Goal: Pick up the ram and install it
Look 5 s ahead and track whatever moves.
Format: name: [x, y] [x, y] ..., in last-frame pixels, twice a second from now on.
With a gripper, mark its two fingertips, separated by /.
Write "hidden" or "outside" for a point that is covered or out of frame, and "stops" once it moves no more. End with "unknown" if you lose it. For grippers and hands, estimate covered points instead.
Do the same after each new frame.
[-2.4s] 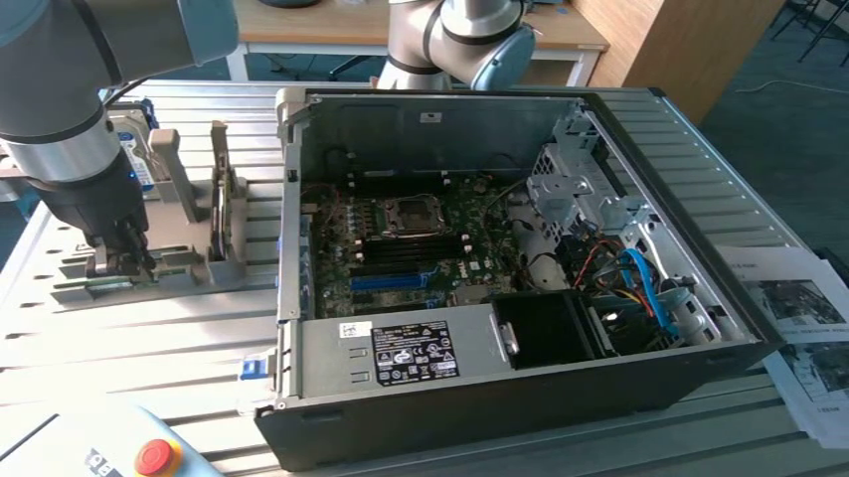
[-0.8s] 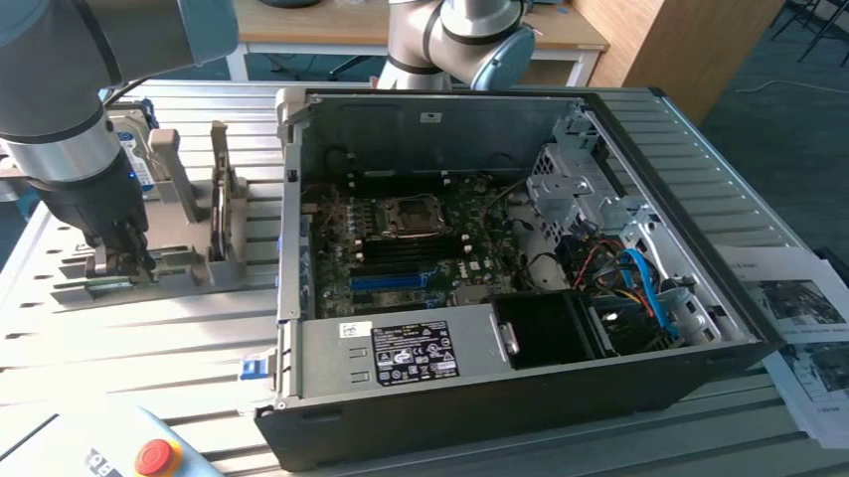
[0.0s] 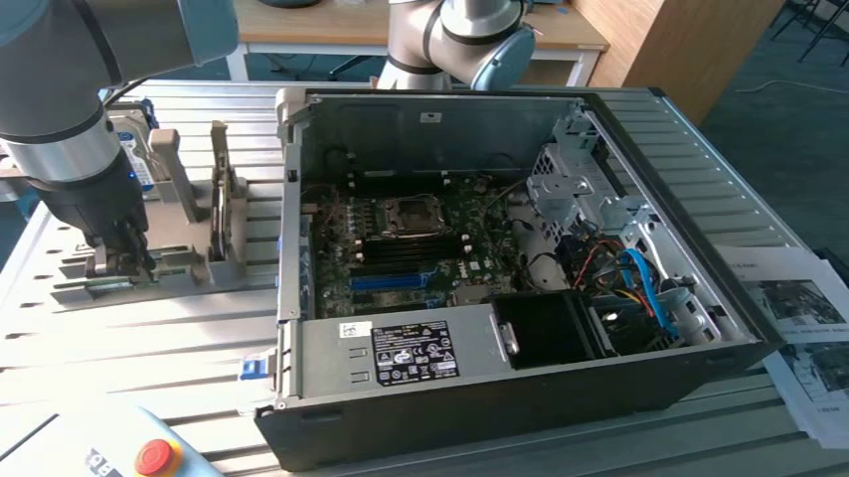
green RAM stick: [123, 282] [123, 281] [123, 281] [123, 281] [123, 280] [121, 279] [119, 276] [117, 272] [114, 267] [110, 262] [106, 257]
gripper: [144, 270]/[143, 280] [144, 271]/[143, 280] [143, 275]/[143, 276] [143, 275]/[143, 276] [143, 274]/[143, 276] [142, 273]/[142, 274] [141, 270]/[141, 271] [139, 266]/[139, 268] [137, 262]/[136, 263] [134, 257]/[134, 258] [131, 251]/[130, 252]

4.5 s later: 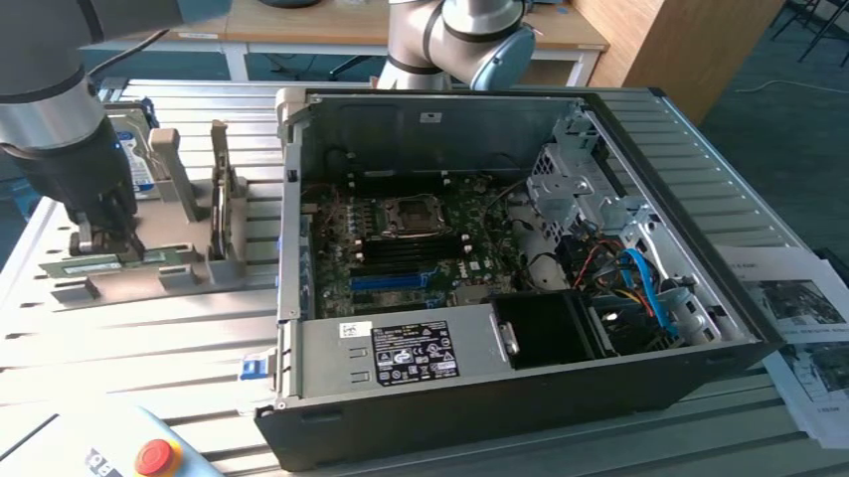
green RAM stick: [110, 262] [106, 257] [101, 251] [94, 242] [88, 233] [79, 223] [71, 213] [62, 202] [55, 192] [50, 184] [45, 177]
gripper: [134, 257]/[134, 258] [131, 251]/[130, 252] [127, 244]/[126, 245] [122, 235]/[121, 237] [117, 227]/[117, 228] [112, 217]/[111, 219] [106, 207]/[105, 208] [100, 196]/[99, 198] [94, 186]/[93, 188] [89, 178]/[89, 179] [84, 170]/[84, 171]

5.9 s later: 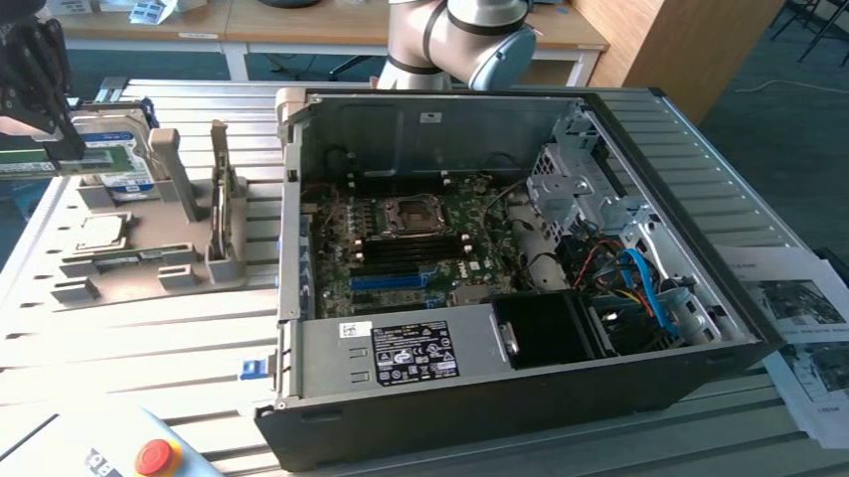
green RAM stick: [37, 163] [47, 163] [57, 163] [68, 163] [79, 163] [89, 163] [98, 163] [101, 163] [102, 163] [113, 163] [128, 163]
gripper: [78, 158]/[77, 160] [81, 158]/[81, 159] [96, 158]/[95, 159] [107, 158]/[106, 159] [118, 158]/[118, 160] [127, 158]/[127, 159] [136, 158]/[136, 159] [139, 158]/[138, 159] [139, 158]/[139, 159] [150, 158]/[150, 160] [164, 158]/[164, 160]

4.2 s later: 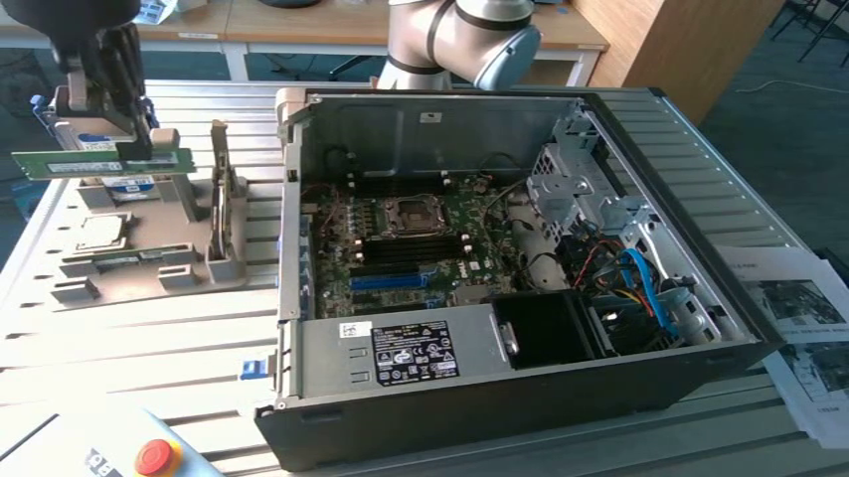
green RAM stick: [105, 163] [118, 163] [134, 163] [148, 163] [154, 163] [157, 163] [153, 157] [156, 157] [162, 159] [174, 161] [188, 161]
gripper: [142, 158]/[142, 160] [155, 158]/[155, 160] [169, 158]/[169, 160] [183, 158]/[183, 160] [189, 158]/[189, 160] [189, 157]/[189, 159] [187, 152]/[187, 153] [188, 152]/[188, 153] [195, 154]/[195, 155] [207, 155]/[207, 156] [221, 156]/[221, 157]

